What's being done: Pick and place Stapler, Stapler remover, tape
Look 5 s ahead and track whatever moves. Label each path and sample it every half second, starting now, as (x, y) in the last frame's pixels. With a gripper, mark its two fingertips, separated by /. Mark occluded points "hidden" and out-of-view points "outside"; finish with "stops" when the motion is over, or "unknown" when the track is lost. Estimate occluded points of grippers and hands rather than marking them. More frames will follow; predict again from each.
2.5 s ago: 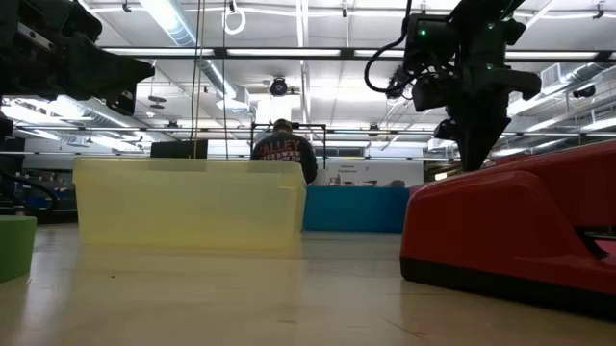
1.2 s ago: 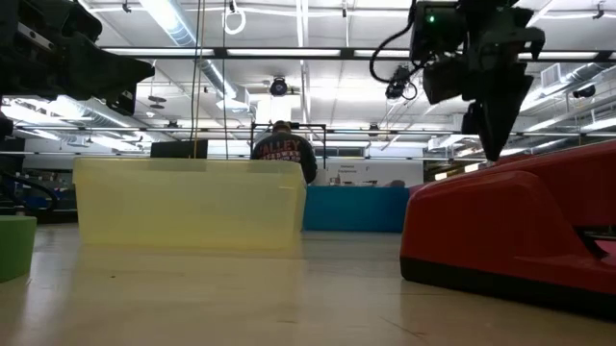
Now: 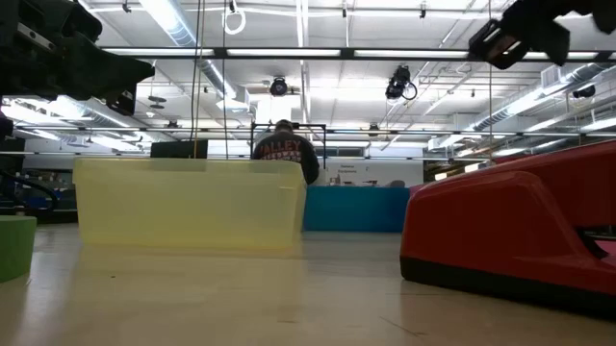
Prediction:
robot's right gripper: (612, 36)/(566, 64) outside outside outside outside outside outside outside outside outside outside

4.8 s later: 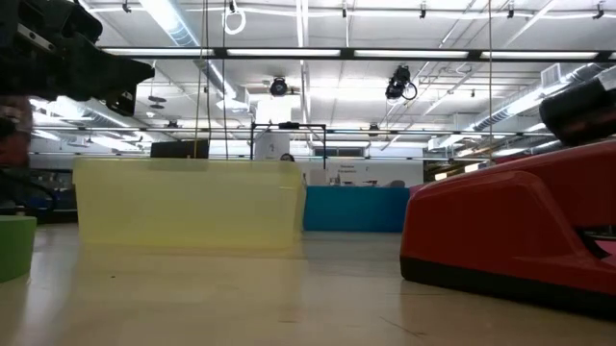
red staple remover: hidden hidden (525, 76) (516, 124) hidden hidden hidden hidden hidden hidden hidden
robot's right gripper: outside outside (525, 87)/(515, 93) (518, 125)/(511, 129) (526, 126)/(511, 133) (546, 116)/(520, 131) (580, 67)/(535, 93) outside outside outside outside

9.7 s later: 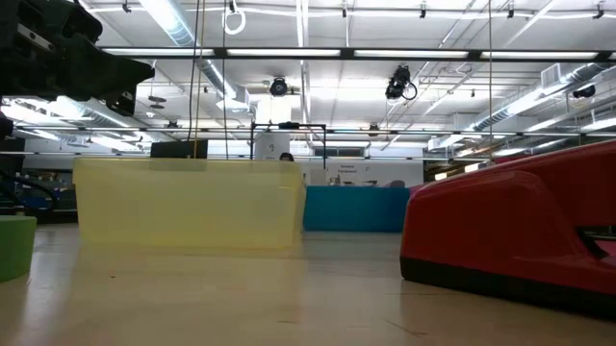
robot's left gripper: (151, 73)/(149, 72) (151, 73)/(149, 72) (151, 71)/(150, 69) (149, 14)/(147, 12) outside outside outside outside outside outside outside

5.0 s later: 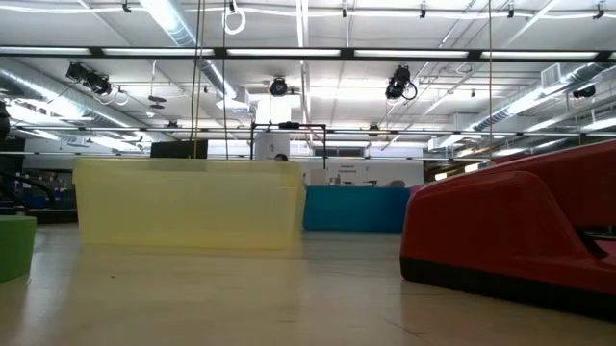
green tape roll: hidden hidden hidden hidden (304, 0) (278, 34) (253, 86) (239, 131) (237, 151) (254, 185) (256, 196)
robot's left gripper: outside outside outside outside outside outside (250, 69)/(246, 54) (238, 126)/(235, 114) (235, 133)/(231, 119) (241, 143)/(236, 122) (283, 68)/(279, 37)

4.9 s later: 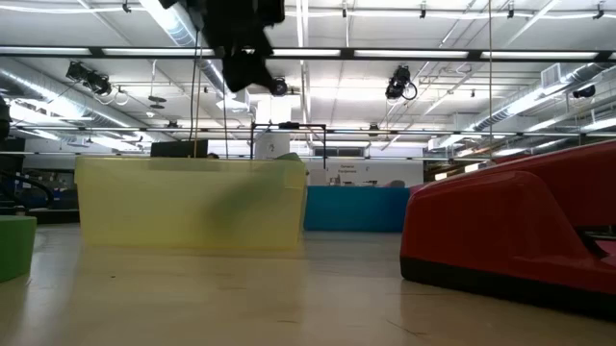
green tape roll: (256, 196) (256, 196) (256, 196) (256, 196) (256, 195) (257, 190) (236, 199) (221, 206) (218, 211) stops
robot's left gripper: (274, 85)/(269, 53) (271, 103)/(267, 81) (267, 176)/(259, 169) (271, 192)/(263, 190) (272, 195)/(265, 194) (269, 195)/(265, 193) (240, 198)/(236, 199) (223, 199)/(220, 201) (224, 198)/(220, 202) (248, 163)/(245, 164) (281, 101)/(284, 94)

